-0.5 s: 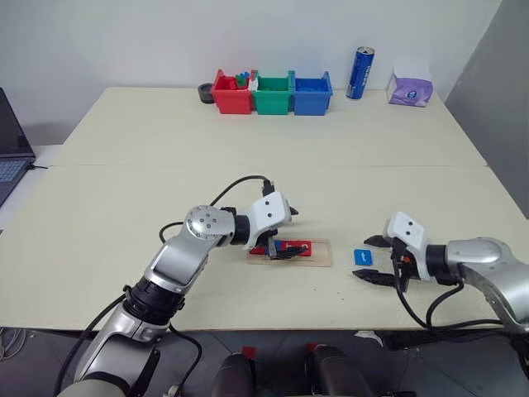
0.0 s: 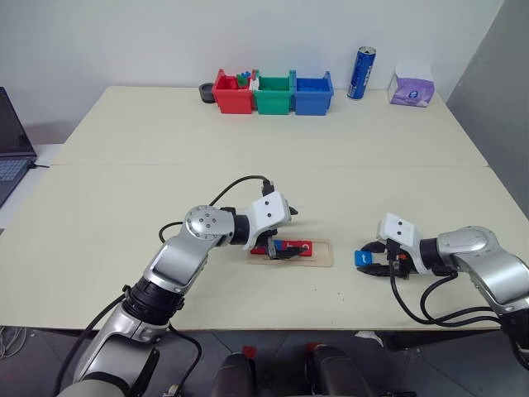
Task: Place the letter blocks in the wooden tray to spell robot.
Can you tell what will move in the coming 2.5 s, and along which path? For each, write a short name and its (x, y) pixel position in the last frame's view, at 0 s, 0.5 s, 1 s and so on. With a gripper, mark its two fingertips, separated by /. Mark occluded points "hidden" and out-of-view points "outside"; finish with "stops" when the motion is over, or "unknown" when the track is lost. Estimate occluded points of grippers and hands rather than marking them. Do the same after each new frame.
blue letter t block: (363, 258) (333, 250) (323, 246) (322, 247) stops
left gripper: (298, 213)/(308, 248) (274, 215)/(281, 252) (271, 217)/(276, 253) (271, 216)/(277, 253) (270, 214)/(275, 251) (269, 212)/(274, 249)
right gripper: (360, 249)/(356, 268) (331, 242)/(329, 259) (322, 237)/(320, 254) (319, 237)/(317, 257) (324, 235)/(322, 254) (331, 237)/(330, 244)

